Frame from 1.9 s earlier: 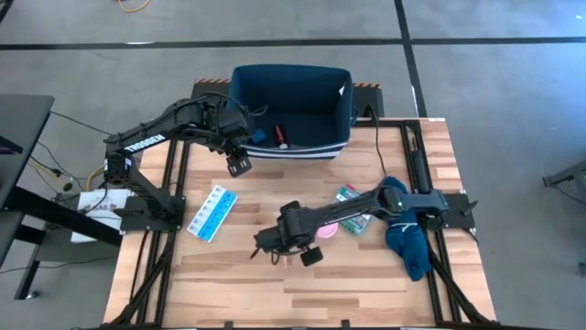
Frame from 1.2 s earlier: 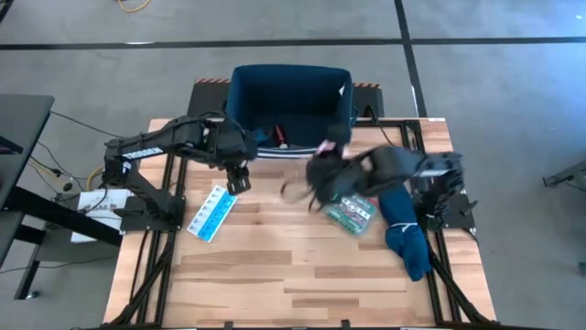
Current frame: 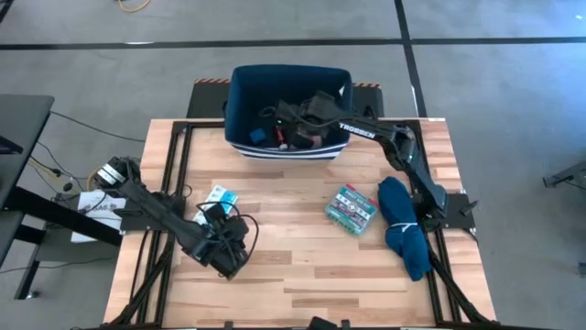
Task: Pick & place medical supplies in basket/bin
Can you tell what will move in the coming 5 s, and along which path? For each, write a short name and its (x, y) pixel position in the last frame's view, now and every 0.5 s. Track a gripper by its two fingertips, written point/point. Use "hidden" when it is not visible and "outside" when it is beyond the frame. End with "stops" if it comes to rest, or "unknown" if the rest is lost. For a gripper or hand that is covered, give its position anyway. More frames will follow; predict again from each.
pink round roll: (316, 139) (321, 140) hidden hidden (325, 154) stops
teal first aid kit: (351, 209) (351, 209) (351, 209) (351, 209) (351, 209) (351, 209) (344, 213) (328, 222) (311, 232) stops
navy striped fabric basket: (289, 112) (292, 116) (297, 122) stops
robot's right gripper: (314, 120)/(315, 118) (320, 124)/(322, 118) (316, 127)/(319, 114) (328, 132)/(334, 120) (340, 180)/(345, 172) (373, 191)/(376, 188) (372, 199)/(372, 199) (345, 217)/(345, 217) (322, 213)/(322, 213) (320, 212)/(322, 209) (320, 214)/(323, 207)

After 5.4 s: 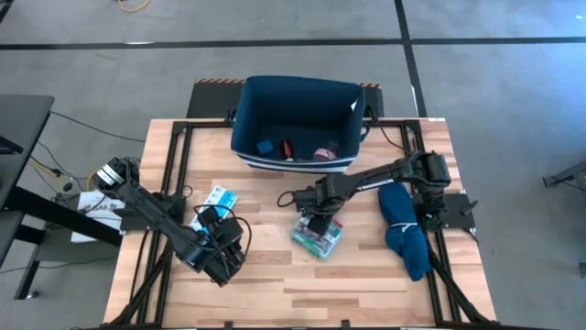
teal first aid kit: (317, 235) (317, 234) (317, 236) (313, 239) (296, 225) (299, 162) (304, 122) (303, 125) stops
robot's left gripper: (233, 224)/(240, 236) (233, 225)/(240, 236) (232, 225)/(240, 236) (232, 226)/(240, 237) (228, 233)/(234, 245) (228, 234)/(234, 246) (231, 229)/(237, 242) (232, 229)/(238, 241) (229, 233)/(236, 245) (211, 207)/(221, 216) (211, 206)/(220, 216)
robot's right gripper: (323, 214)/(326, 208) (326, 213)/(329, 207) (326, 217)/(329, 211) (319, 223)/(319, 223) (300, 210)/(300, 210) (314, 90)/(315, 90) (316, 110)/(317, 110) (310, 119)/(314, 114) (308, 122)/(315, 112) (328, 142)/(333, 132) (337, 183)/(341, 174)

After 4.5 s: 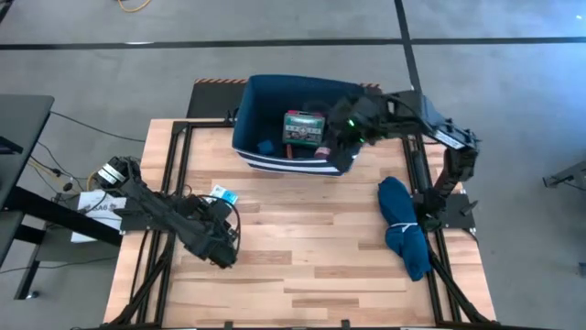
blue and white pill organizer: (212, 214) (212, 214) (212, 214) (239, 217) (253, 219) (259, 220) (266, 222) (270, 223) (270, 227) (271, 231) (273, 231)
robot's left gripper: (211, 207)/(221, 216) (211, 206)/(220, 216) (192, 205)/(200, 213) (213, 217)/(213, 218) (255, 233)/(255, 233) (258, 223)/(258, 223) (260, 218)/(260, 218) (261, 220)/(261, 220) (261, 223)/(261, 223) (265, 229)/(265, 229) (264, 240)/(264, 240)
robot's right gripper: (328, 142)/(333, 132) (337, 183)/(341, 174) (350, 196)/(354, 188) (347, 201)/(351, 193) (322, 207)/(325, 200) (306, 224)/(309, 218) (294, 222)/(297, 218) (283, 230)/(287, 225) (281, 232)/(285, 226) (282, 237)/(286, 231) (283, 240)/(289, 233)

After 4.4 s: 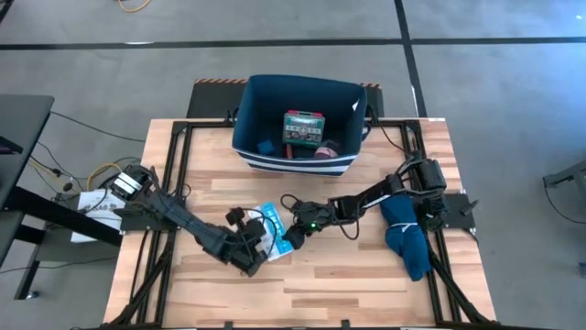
blue and white pill organizer: (270, 231) (273, 231) (275, 231) (277, 230) (274, 232) (270, 237) (265, 239) (260, 191) (268, 115) (293, 123) (290, 150)
robot's left gripper: (263, 229)/(263, 229) (262, 236)/(262, 236) (266, 241)/(266, 241) (269, 245)/(269, 245) (272, 244)/(272, 244) (267, 251)/(267, 251) (249, 254)/(249, 254) (238, 248)/(238, 248) (237, 243)/(237, 243) stops
robot's right gripper: (282, 237)/(286, 231) (283, 240)/(288, 233) (282, 241)/(288, 234) (280, 245)/(285, 238) (281, 247)/(283, 243) (279, 252)/(281, 247) (272, 258)/(271, 253) (261, 249)/(254, 243) (281, 123)/(288, 115) (310, 141)/(316, 134) (309, 165)/(314, 158)

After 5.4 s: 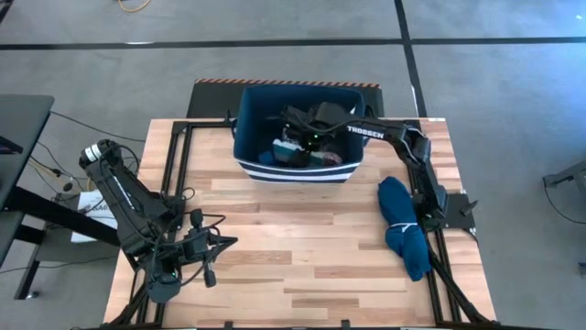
robot's left gripper: (237, 239)/(237, 239) (235, 247)/(235, 247) (216, 212)/(216, 212) (205, 200)/(205, 200) (202, 187)/(202, 187) (202, 185)/(202, 185) (192, 180)/(192, 180) (162, 252)/(162, 252) (195, 240)/(195, 240) (202, 243)/(202, 243) (208, 236)/(208, 236)
robot's right gripper: (303, 160)/(310, 150) (310, 150)/(317, 138) (341, 151)/(345, 135) (356, 214)/(353, 195) (361, 211)/(359, 195) (363, 203)/(362, 188) (359, 196)/(361, 183) (359, 198)/(360, 184) (359, 199)/(360, 186) (359, 197)/(361, 183) (359, 192)/(362, 179)

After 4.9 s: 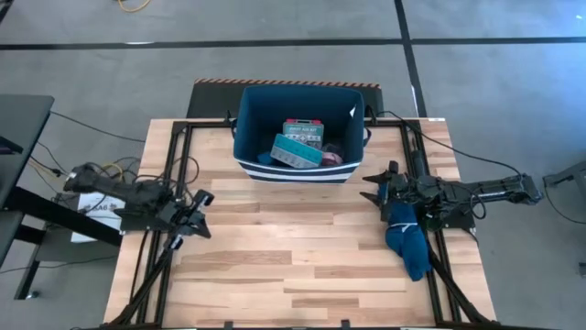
robot's left gripper: (209, 237)/(209, 237) (214, 231)/(214, 231) (214, 234)/(214, 234) (218, 234)/(218, 234) (223, 227)/(223, 227) stops

